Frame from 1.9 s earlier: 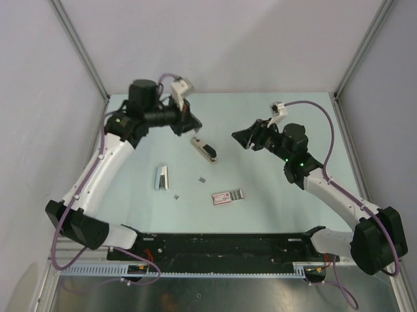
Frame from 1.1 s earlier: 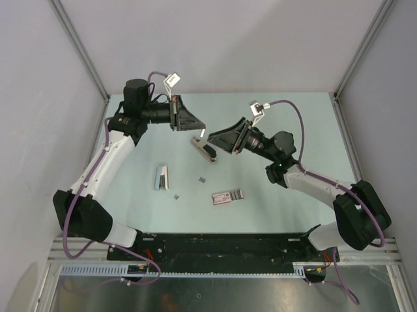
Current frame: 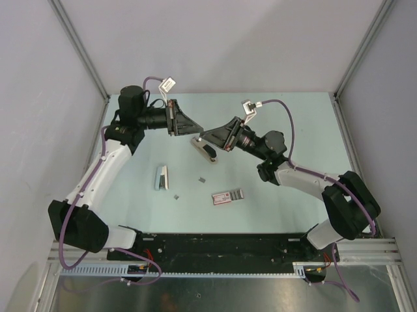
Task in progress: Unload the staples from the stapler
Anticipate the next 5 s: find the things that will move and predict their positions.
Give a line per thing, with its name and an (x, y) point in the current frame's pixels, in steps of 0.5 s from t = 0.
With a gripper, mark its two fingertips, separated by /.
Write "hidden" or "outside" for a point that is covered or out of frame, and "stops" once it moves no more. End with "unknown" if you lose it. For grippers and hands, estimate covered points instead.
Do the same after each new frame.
long silver staple strip: (200, 137) (199, 139) (215, 151) hidden hidden hidden hidden hidden hidden hidden hidden
robot's left gripper: (203, 129)/(203, 129) (201, 128)/(203, 130) (181, 131)/(191, 134) (172, 146)/(182, 152) (177, 154)/(186, 160) stops
robot's right gripper: (200, 134)/(200, 133) (199, 136)/(200, 135) (215, 153)/(216, 153) (234, 183)/(236, 183) (229, 194)/(231, 193) (228, 193)/(230, 192) (231, 193)/(233, 193) stops

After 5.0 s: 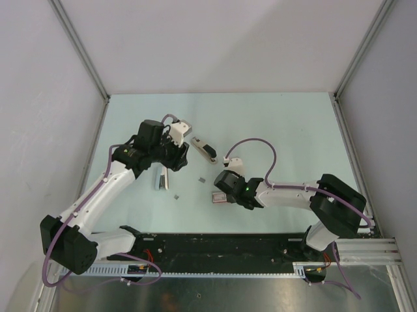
robot's left gripper: (179, 156)/(187, 163) (179, 156)/(187, 163) (178, 156)/(187, 163) (179, 157)/(188, 164) (179, 157)/(188, 165) (180, 158)/(188, 165) (180, 158)/(188, 165) (180, 158)/(188, 165) (189, 166)/(195, 176) (199, 177)/(200, 185) (204, 178)/(202, 186)
robot's right gripper: (231, 194)/(233, 193) (231, 194)/(233, 193) (230, 194)/(233, 193) (229, 193)/(234, 193) (234, 182)/(235, 182) (232, 185)/(233, 185) (231, 188)/(232, 188) (233, 188)/(233, 188) (233, 174)/(237, 173) (245, 164)/(249, 164) (244, 162)/(248, 162)

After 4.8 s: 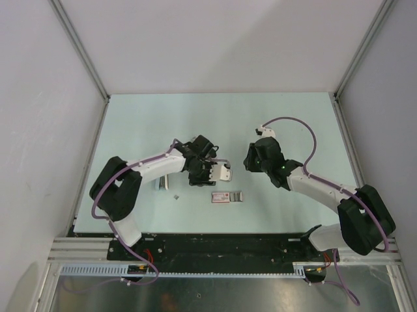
robot's left gripper: (203, 177)/(202, 186) (205, 179)/(202, 188) (206, 181)/(203, 188) (206, 181)/(203, 187) (207, 179)/(203, 186) (206, 179)/(203, 185) (207, 177)/(203, 184) (206, 179)/(203, 184) (204, 182)/(203, 184) (225, 135)/(225, 137) (210, 110)/(210, 111)
robot's right gripper: (245, 162)/(248, 162) (244, 163)/(247, 163) (245, 163)/(247, 163) (244, 164)/(246, 164) (244, 164)/(245, 164) (244, 165)/(245, 165) (243, 165)/(244, 165) (244, 164)/(245, 164) (245, 163)/(245, 163) (245, 154)/(246, 154) (239, 134)/(241, 133)

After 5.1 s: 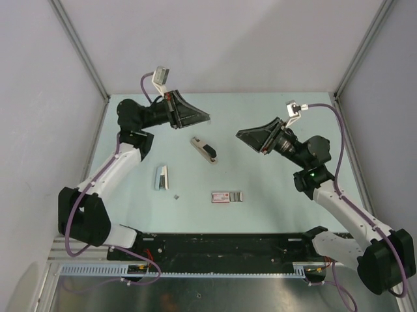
short grey staple piece: (209, 122) (214, 132) (214, 135) (215, 135) (216, 140) (223, 159) hidden hidden hidden hidden hidden
robot's left gripper: (210, 116)/(210, 116) (214, 126)/(214, 127) (215, 128)/(215, 128) (216, 130)/(216, 131) (217, 132)/(216, 134) (207, 126)/(216, 131) (187, 143)/(202, 153) (186, 148)/(200, 160) stops
robot's right gripper: (237, 133)/(238, 131) (221, 137)/(222, 135) (214, 137)/(215, 134) (213, 137)/(214, 136) (213, 138)/(214, 138) (220, 160)/(221, 160) (233, 193)/(234, 193) (236, 194)/(238, 194) (237, 197)/(238, 197) stops

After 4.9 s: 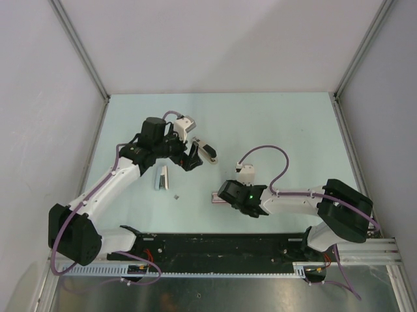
robot's left gripper: (188, 149)/(202, 162) (188, 151)/(202, 163) (188, 151)/(202, 164) (188, 152)/(202, 164) (188, 151)/(202, 164) (188, 151)/(202, 165) (188, 151)/(202, 165) (188, 152)/(202, 165) (188, 152)/(202, 165) (202, 164)/(213, 179) (214, 170)/(224, 184)

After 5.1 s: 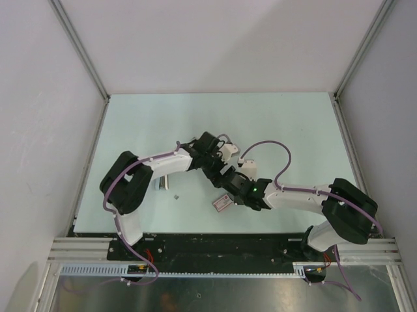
robot's left gripper: (217, 171)/(227, 186) (221, 172)/(231, 187) (222, 173)/(232, 188) (223, 173)/(232, 188) (226, 176)/(234, 191) (223, 172)/(232, 187) (217, 166)/(226, 182) (210, 185)/(212, 205) (210, 191)/(211, 212) stops
robot's right gripper: (240, 196)/(240, 196) (240, 197)/(240, 197) (241, 197)/(241, 197) (241, 197)/(241, 197) (241, 196)/(241, 196) (239, 189)/(239, 189) (240, 189)/(240, 189) (241, 182)/(243, 183) (238, 189)/(239, 190) stops

